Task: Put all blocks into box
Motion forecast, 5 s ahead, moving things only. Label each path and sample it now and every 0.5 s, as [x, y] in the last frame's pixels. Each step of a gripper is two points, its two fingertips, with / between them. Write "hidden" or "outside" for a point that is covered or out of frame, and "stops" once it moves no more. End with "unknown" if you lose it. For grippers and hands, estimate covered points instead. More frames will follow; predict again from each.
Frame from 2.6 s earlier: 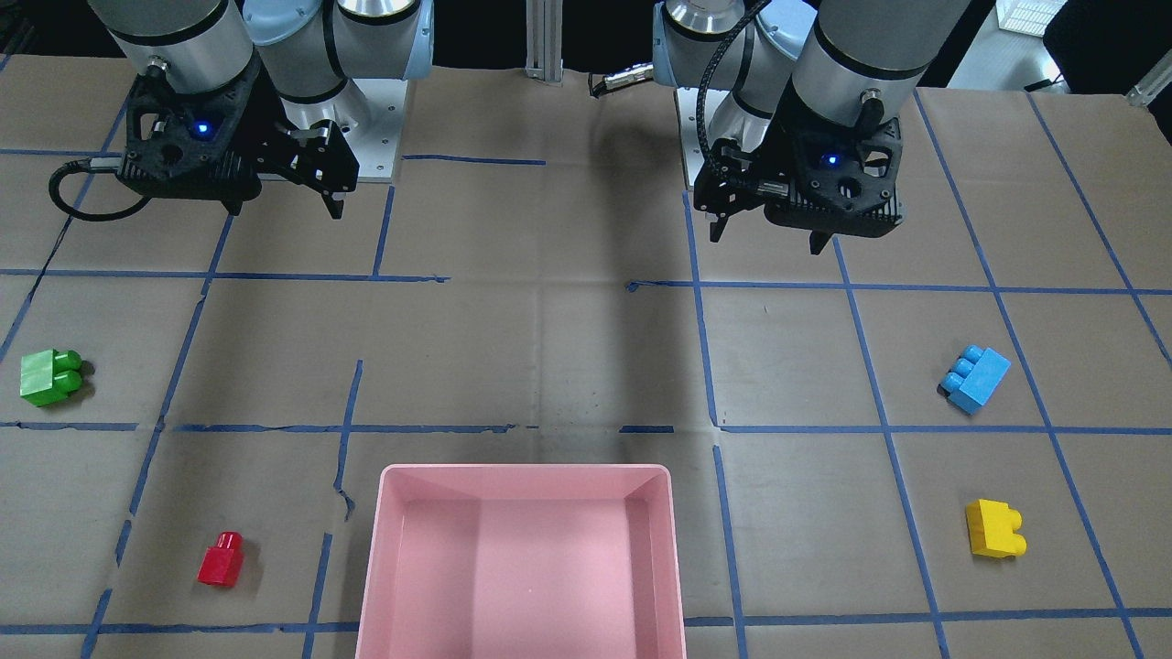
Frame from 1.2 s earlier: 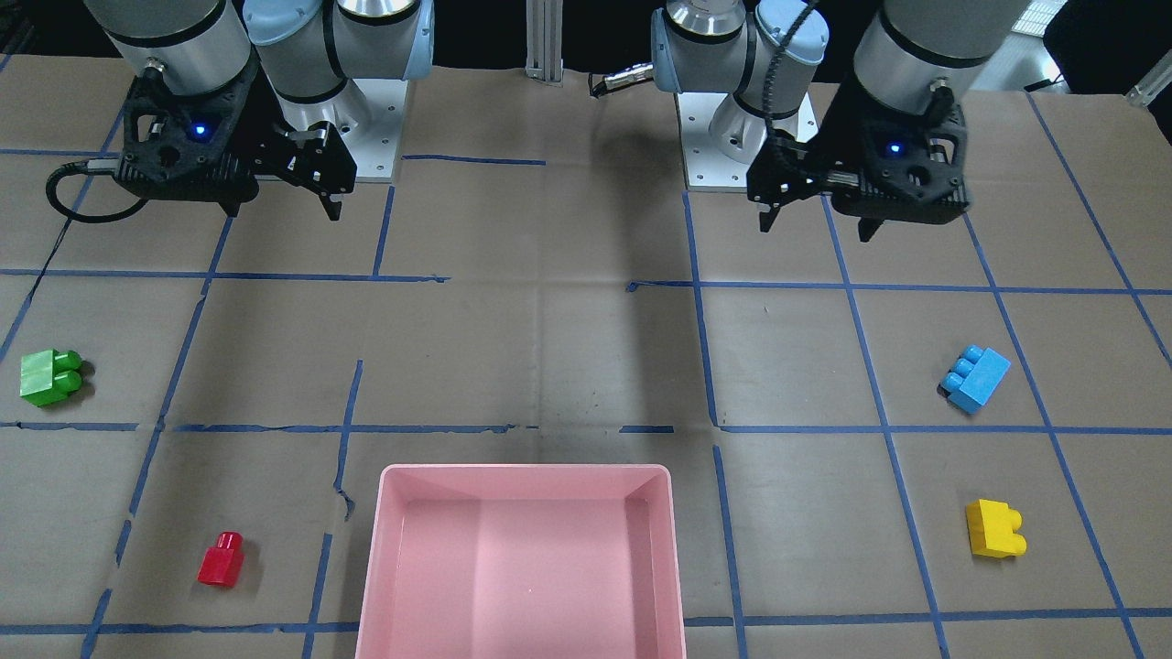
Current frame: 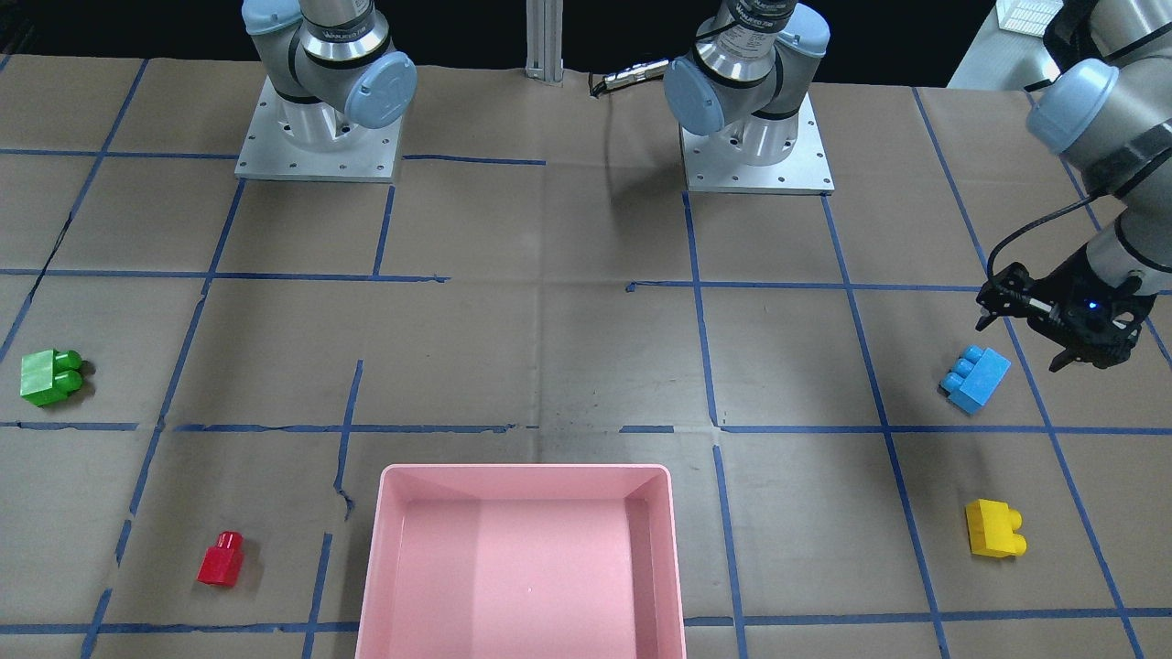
blue block: [974, 379] [974, 379] [974, 379] [974, 379] [975, 379] [976, 382] [970, 391] [906, 443] [815, 494] [684, 543] [594, 577]
green block: [51, 377] [51, 377] [51, 377] [51, 377] [51, 377] [51, 377] [48, 377] [25, 379] [12, 371] [13, 346] [50, 329]
robot's left gripper: [1036, 379]/[974, 340] [1015, 397]/[961, 358] [996, 398]/[945, 358] [985, 397]/[937, 357] [983, 399]/[938, 360] [975, 398]/[943, 370] [987, 416]/[951, 386] [929, 467]/[888, 432] [811, 527]/[767, 485] [658, 577]/[614, 538] [624, 583]/[574, 539]
robot's right gripper: outside outside [67, 338]/outside [83, 353]/[10, 377] [87, 364]/[15, 387] [93, 368]/[27, 391] [85, 376]/[39, 392] [64, 380]/[15, 396] [21, 368]/outside [20, 339]/outside [90, 316]/[28, 324]

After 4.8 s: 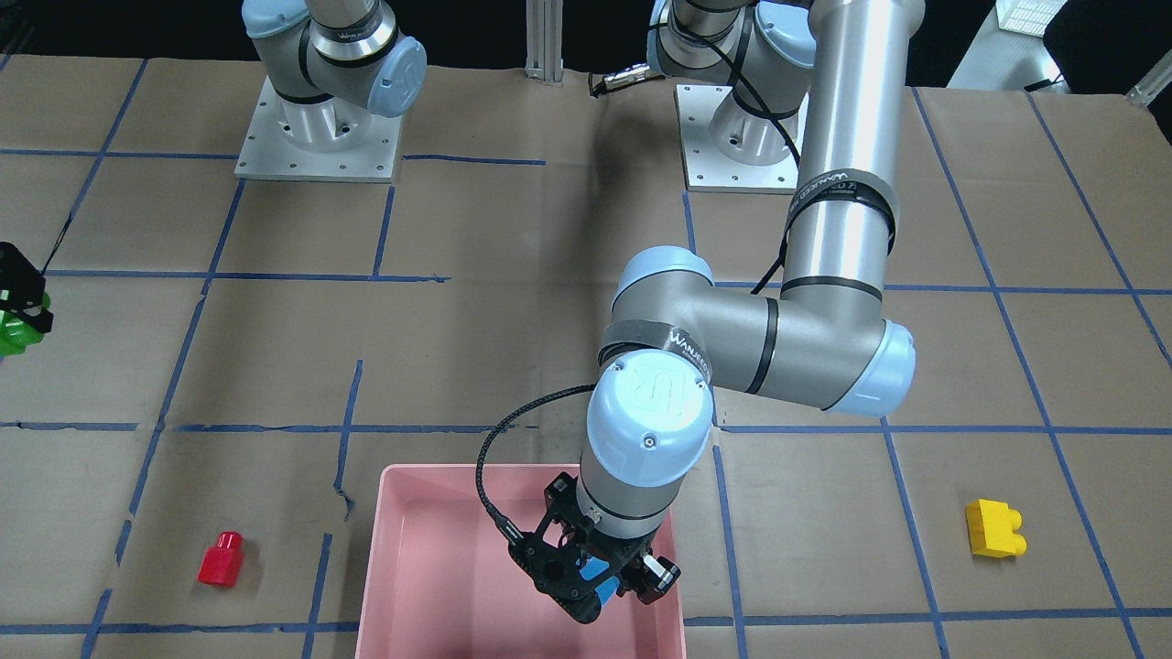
green block: [15, 329] [123, 328] [232, 326] [329, 346] [387, 440] [444, 521] [489, 536] stops
yellow block: [994, 529] [994, 529] [994, 529] [994, 529] [994, 529] [994, 529] [990, 529] [956, 530] [922, 532] [885, 533] [736, 523]
robot's left gripper: [619, 583]/[575, 543] [695, 576]/[626, 525] [869, 498]/[791, 464] [984, 474]/[910, 438] [1036, 500]/[962, 476] [1039, 529]/[969, 510] [1029, 532]/[963, 513] [1015, 531]/[966, 516] [1002, 526]/[976, 518] [905, 524]/[902, 523] [771, 516]/[769, 513]
robot's right gripper: [64, 323]/[3, 333] [144, 300]/[81, 305] [253, 299]/[190, 300] [393, 353]/[334, 351] [460, 464]/[404, 463] [478, 529]/[425, 528] [498, 529]/[437, 528] [498, 525]/[413, 525] [377, 491]/[283, 487] [234, 481]/[141, 478] [241, 499]/[161, 500]

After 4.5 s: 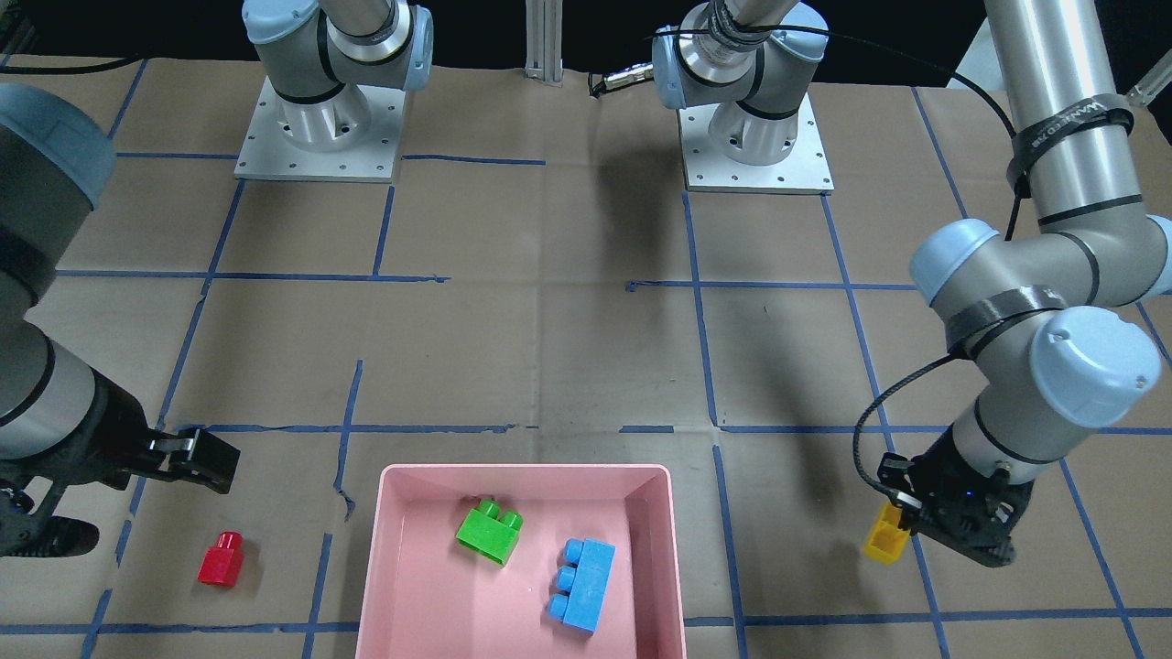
yellow block: [888, 533] [738, 523] [608, 547] [511, 581] [479, 584] [452, 586] stops
red block: [222, 560] [222, 560] [222, 560] [222, 560] [222, 560] [220, 553] [211, 512] [202, 470] [361, 467] [427, 513] [492, 559]
robot's left gripper: [907, 524]/[904, 523] [775, 516]/[772, 513] [626, 545]/[624, 542] [596, 565]/[575, 532] [664, 491]/[613, 424] [759, 395]/[689, 339] [827, 298]/[740, 267] [837, 252]/[748, 235] stops
robot's right gripper: [235, 481]/[142, 478] [241, 498]/[160, 499] [256, 545]/[181, 545] [261, 554]/[191, 554] [254, 554]/[206, 554] [238, 556]/[210, 556] [196, 519]/[163, 519] [248, 450]/[211, 450] [434, 452]/[400, 449] [507, 527]/[476, 525] [527, 557]/[473, 556]

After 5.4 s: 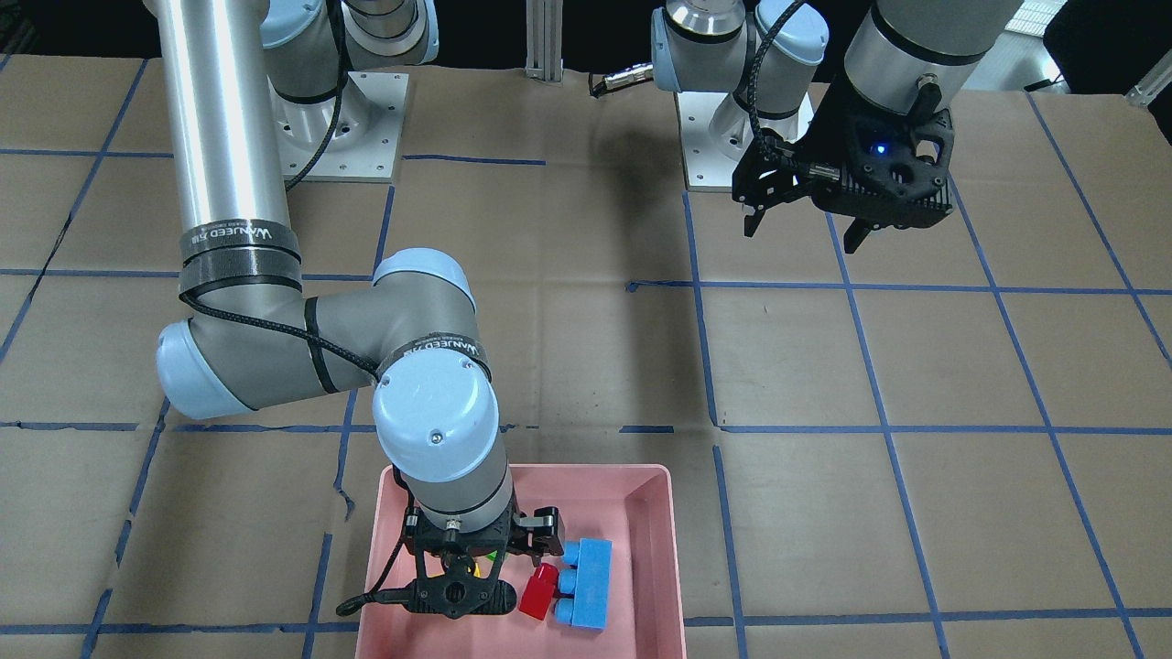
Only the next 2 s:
robot's right gripper: [530, 542]/[447, 541] [479, 447]/[391, 445] [386, 315]/[298, 318] [343, 230]/[253, 231] [340, 216]/[248, 217]

